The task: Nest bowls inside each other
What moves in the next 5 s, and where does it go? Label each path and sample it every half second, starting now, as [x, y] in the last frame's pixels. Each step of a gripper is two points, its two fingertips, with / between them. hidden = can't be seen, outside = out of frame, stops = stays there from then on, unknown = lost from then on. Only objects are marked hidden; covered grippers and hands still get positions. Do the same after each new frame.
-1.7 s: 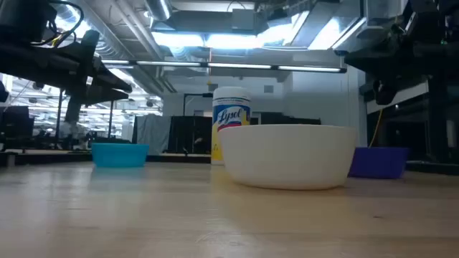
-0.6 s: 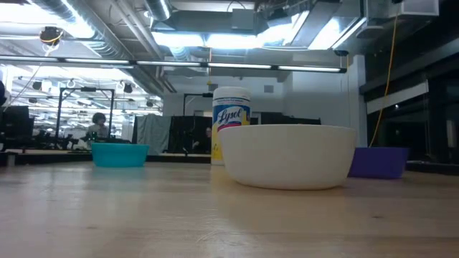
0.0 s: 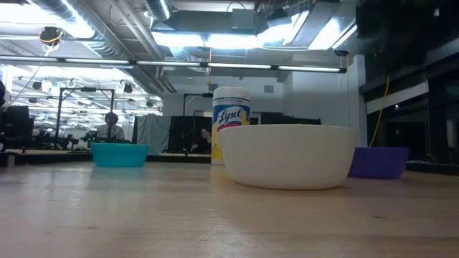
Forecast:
purple bowl: [376, 163] [376, 163] [376, 163] [370, 159] [342, 128] [298, 105] hidden hidden hidden hidden hidden
robot's right gripper: [387, 79]/[388, 86] [378, 123]/[389, 127] [382, 138]/[393, 140] [387, 167]/[398, 167] [332, 102]/[332, 102] [299, 125]/[299, 125] [294, 123]/[302, 127] [404, 51]/[412, 60] outside outside outside

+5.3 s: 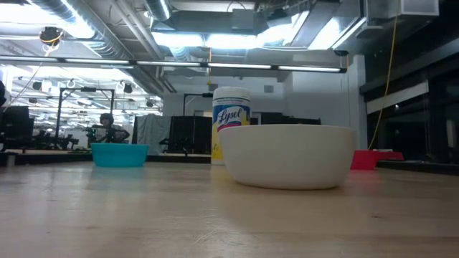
white bowl: [287, 156] [287, 156] [287, 156] [287, 156] [288, 156] [288, 156] [287, 156] [284, 156] [282, 156] [281, 156] [273, 156]
green bowl: hidden [406, 79] [326, 104] [290, 117] [283, 122] [277, 127] [280, 129] [285, 132] [290, 134] [295, 136] hidden
robot's right gripper: outside [283, 36]/[283, 36] [264, 91]/[264, 92] [253, 97]/[264, 105] [262, 103]/[279, 112] [244, 94]/[261, 106] [260, 108]/[264, 111] [265, 131]/[271, 134] [247, 132]/[256, 136] [250, 133]/[254, 135] [218, 100]/[252, 119]

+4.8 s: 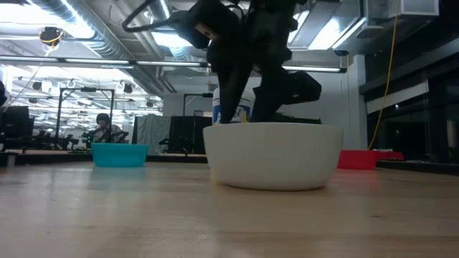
red bowl: [355, 160] [355, 160] [355, 160] [355, 160] [355, 160] [358, 159] [357, 153] [325, 125] [293, 98] [282, 111] [278, 117]
robot's right gripper: [227, 118]/[253, 131] [259, 40]/[277, 50] [322, 88]/[327, 87] [350, 127]/[359, 127] [341, 146]/[347, 146] [346, 158]/[352, 159] [344, 149]/[344, 149] [297, 55]/[297, 55] [264, 62]/[264, 62] [262, 101]/[262, 101] [250, 93]/[261, 107]

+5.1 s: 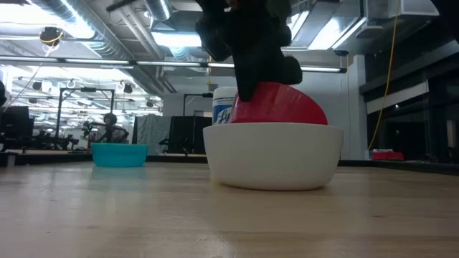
white bowl: [273, 156] [263, 155] [252, 155] stops
red bowl: [278, 117] [256, 136] [250, 145] stops
teal bowl: [120, 155] [120, 155] [120, 155] [120, 155] [120, 155] [120, 155] [119, 153] [119, 153] [120, 154] [141, 151] [186, 110]
robot's left gripper: outside outside outside outside outside [117, 75]/[118, 73] [127, 130]/[127, 128] [133, 153]/[132, 152] [135, 138]/[136, 138] [132, 149]/[134, 150] [197, 87]/[197, 87]
robot's right gripper: [248, 99]/[261, 112] [229, 115]/[230, 116] [226, 109]/[244, 124] [241, 15]/[246, 22] outside [371, 33]/[361, 42] [381, 22]/[372, 29] [380, 23]/[367, 33] [381, 20]/[369, 29] [383, 18]/[368, 30] [386, 11]/[373, 21]

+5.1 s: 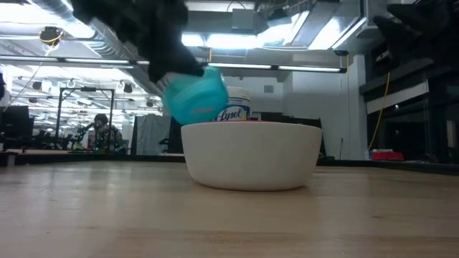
white bowl: [252, 155] [252, 155] [252, 155] [243, 154] [234, 154] stops
teal bowl: [196, 97] [222, 80] [229, 87] [226, 109] [222, 132] [221, 136] stops
robot's left gripper: [203, 76]/[203, 76] [231, 47]/[231, 47] [236, 62]/[236, 62] [251, 104]/[251, 104] [228, 123]/[227, 121] [215, 23]/[217, 18] [154, 35]/[153, 32] [139, 74]/[139, 74] [132, 78]/[132, 78] [132, 83]/[132, 83] [131, 87]/[131, 87]
robot's right gripper: [387, 7]/[375, 18] [381, 6]/[370, 17] [379, 7]/[369, 18] [382, 8]/[370, 19] [384, 7]/[372, 18] [394, 1]/[380, 13] [381, 28]/[371, 37] [369, 52]/[361, 59] [364, 64]/[358, 70] [354, 69]/[351, 73] [353, 68]/[350, 75]

